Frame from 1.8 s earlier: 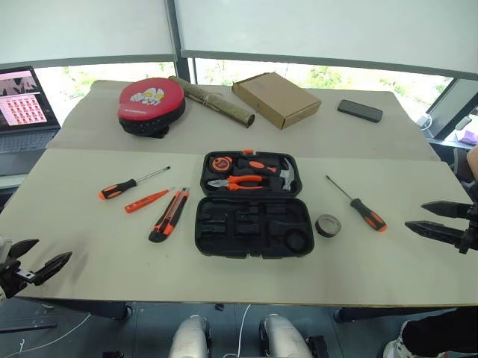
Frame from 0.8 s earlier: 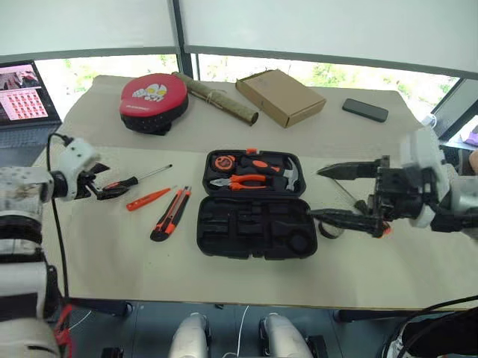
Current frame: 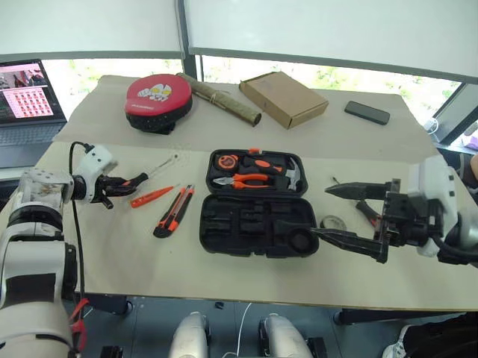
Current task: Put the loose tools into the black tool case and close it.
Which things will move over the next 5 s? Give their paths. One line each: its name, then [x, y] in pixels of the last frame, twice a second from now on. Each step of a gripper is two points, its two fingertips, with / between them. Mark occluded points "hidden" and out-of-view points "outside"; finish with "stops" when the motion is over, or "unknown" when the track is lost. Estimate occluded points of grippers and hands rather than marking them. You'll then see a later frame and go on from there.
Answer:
black and orange screwdriver: [142, 177] [233, 183] [240, 192] [246, 202] stops
left gripper: [131, 182]/[137, 189] [218, 177]/[219, 190] [225, 187]/[224, 199] [232, 197]/[230, 209] [239, 190]/[237, 201] [248, 200]/[246, 205] [244, 199]/[242, 204] [172, 202]/[182, 215] [117, 193]/[136, 216] [142, 176]/[155, 200] [182, 181]/[187, 213]
right gripper: [324, 190]/[310, 230] [347, 204]/[326, 234] [347, 201]/[325, 231] [348, 198]/[324, 227] [342, 197]/[320, 228] [339, 198]/[317, 227] [338, 201]/[315, 230] [319, 195]/[301, 225] [298, 192]/[285, 225] [302, 199]/[290, 233] [360, 208]/[341, 232]

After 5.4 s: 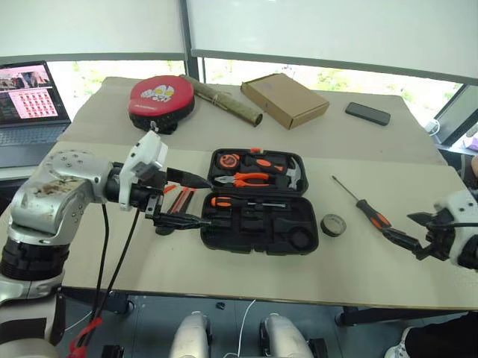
black and orange screwdriver: [364, 207] [345, 195] [324, 182] [285, 198] [280, 205] [275, 213] stops
left gripper: [214, 186]/[212, 223] [212, 190]/[212, 227] [208, 195]/[208, 232] [207, 197]/[208, 235] [206, 195]/[208, 232] [206, 192]/[208, 230] [207, 191]/[209, 228] [207, 190]/[208, 228] [173, 192]/[180, 225] [131, 195]/[145, 222] [121, 192]/[136, 216]
right gripper: [407, 216]/[381, 230] [374, 200]/[354, 212] [340, 186]/[330, 197] [297, 194]/[292, 208] [290, 199]/[287, 216] [282, 203]/[282, 223] [275, 204]/[272, 213] [273, 209]/[272, 215] [274, 201]/[272, 218] [275, 191]/[272, 220] [280, 190]/[272, 228]

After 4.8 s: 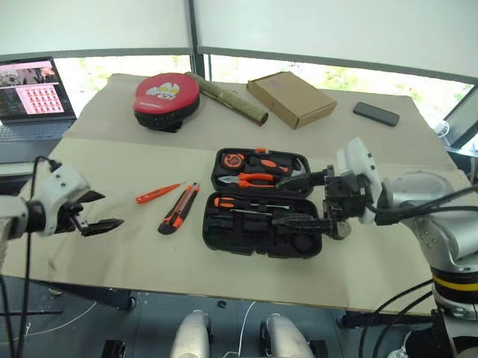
orange voltage tester: [158, 193] [157, 193] [160, 193] [189, 177] [225, 200] [235, 218] stops
left gripper: [105, 196]/[125, 221] [146, 185]/[154, 208] [155, 188]/[159, 199] [183, 171]/[185, 182] [219, 193]/[216, 204] [231, 211]/[227, 221] [231, 209]/[226, 224] [231, 207]/[225, 228] [235, 205]/[232, 212] [239, 210]/[237, 214] [240, 203]/[239, 207]
right gripper: [276, 185]/[272, 222] [286, 198]/[273, 237] [292, 198]/[277, 237] [310, 212]/[293, 246] [313, 217]/[295, 248] [314, 219]/[294, 249] [312, 217]/[291, 246] [309, 217]/[288, 245] [315, 216]/[293, 243] [318, 215]/[296, 242] [321, 216]/[298, 242]

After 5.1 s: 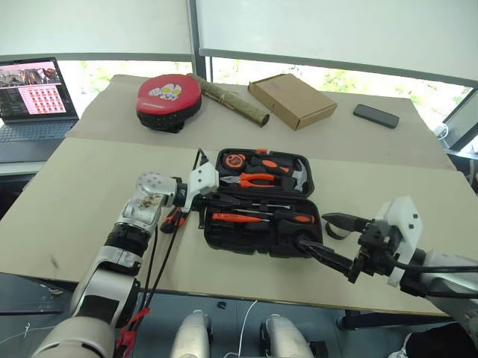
orange and black utility knife: [181, 209] [181, 209] [181, 209] [174, 212] [182, 209] [176, 210] [180, 209] [182, 203] [217, 204] [230, 218] [242, 232]
left gripper: [240, 201]/[239, 205] [240, 213]/[238, 216] [238, 216]/[236, 219] [181, 192]/[192, 210] [130, 209]/[152, 229] [173, 206]/[193, 221] [174, 205]/[192, 217] [177, 199]/[187, 211] [212, 197]/[207, 215] [222, 210]/[219, 228] [233, 223]/[231, 242]
right gripper: [321, 216]/[299, 242] [321, 216]/[299, 242] [320, 218]/[298, 243] [307, 198]/[288, 228] [289, 203]/[278, 236] [285, 210]/[273, 247] [292, 209]/[277, 243] [303, 208]/[284, 242] [324, 207]/[300, 239] [324, 212]/[300, 242] [325, 216]/[300, 246]

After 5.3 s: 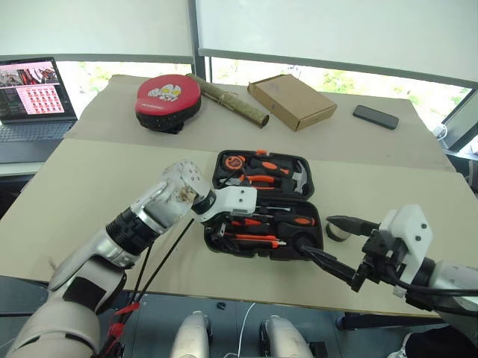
black tape roll: [339, 230] [339, 230] [339, 230] [339, 230] [339, 230] [339, 230] [341, 231] [325, 233] [310, 237] [307, 244] [307, 250]
left gripper: [239, 230]/[238, 251] [241, 232]/[239, 244] [243, 227]/[242, 234] [246, 190]/[247, 205] [230, 182]/[229, 211] [217, 198]/[212, 236] [218, 199]/[214, 239] [221, 197]/[218, 237] [222, 197]/[219, 238] [223, 197]/[221, 238] [215, 210]/[213, 236]
right gripper: [326, 219]/[300, 248] [326, 219]/[301, 248] [333, 222]/[308, 250] [362, 237]/[334, 259] [395, 240]/[370, 262] [370, 228]/[351, 250] [339, 227]/[328, 238] [320, 234]/[313, 241] [304, 237]/[298, 251] [298, 239]/[294, 267] [307, 237]/[304, 256]

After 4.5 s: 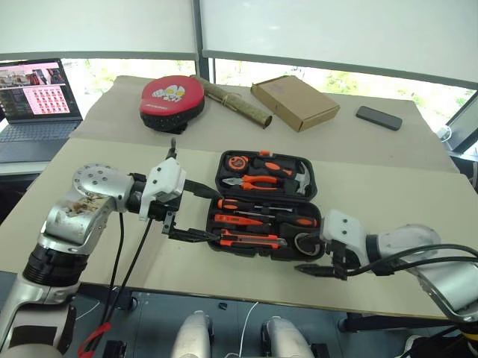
black tool case: [265, 207] [264, 211] [262, 216] [260, 226] [258, 233] [256, 239] [256, 241] [258, 230] [263, 208] [255, 225] [252, 241]
black and orange screwdriver: [251, 207] [249, 212] [247, 217] [245, 226] [243, 232] [242, 237] [241, 240] [242, 234] [245, 216] [238, 219] hidden
black and orange screwdriver: [279, 217] [278, 222] [277, 228] [275, 239] [274, 245] [273, 252] [272, 255] [273, 247] [274, 230] [267, 235] hidden
orange voltage tester: [240, 220] [239, 226] [237, 233] [233, 242] [231, 249] [228, 256] [227, 259] [230, 251] [233, 230] [225, 230] hidden
orange and black utility knife: [250, 239] [248, 246] [247, 253] [242, 264] [240, 271] [237, 279] [237, 283] [240, 274] [240, 251] [228, 250] hidden
black tape roll: [307, 244] [307, 250] [307, 255] [305, 269] [303, 277] [302, 285] [302, 289] [304, 278] [301, 260] [290, 266] hidden
left gripper: [223, 197]/[221, 238] [215, 210]/[213, 236] [207, 222]/[206, 234] [201, 231]/[200, 236] [212, 220]/[208, 224] [223, 209]/[216, 212] [226, 201]/[218, 204] [210, 192]/[208, 197] [210, 174]/[210, 180] [193, 182]/[198, 190] [168, 176]/[180, 191]
right gripper: [298, 239]/[294, 267] [307, 237]/[304, 256] [316, 234]/[315, 245] [319, 238]/[319, 243] [314, 229]/[312, 234] [309, 220]/[306, 224] [306, 213]/[302, 217] [312, 203]/[308, 208] [321, 194]/[318, 199] [321, 230]/[315, 235] [314, 298]/[311, 303]

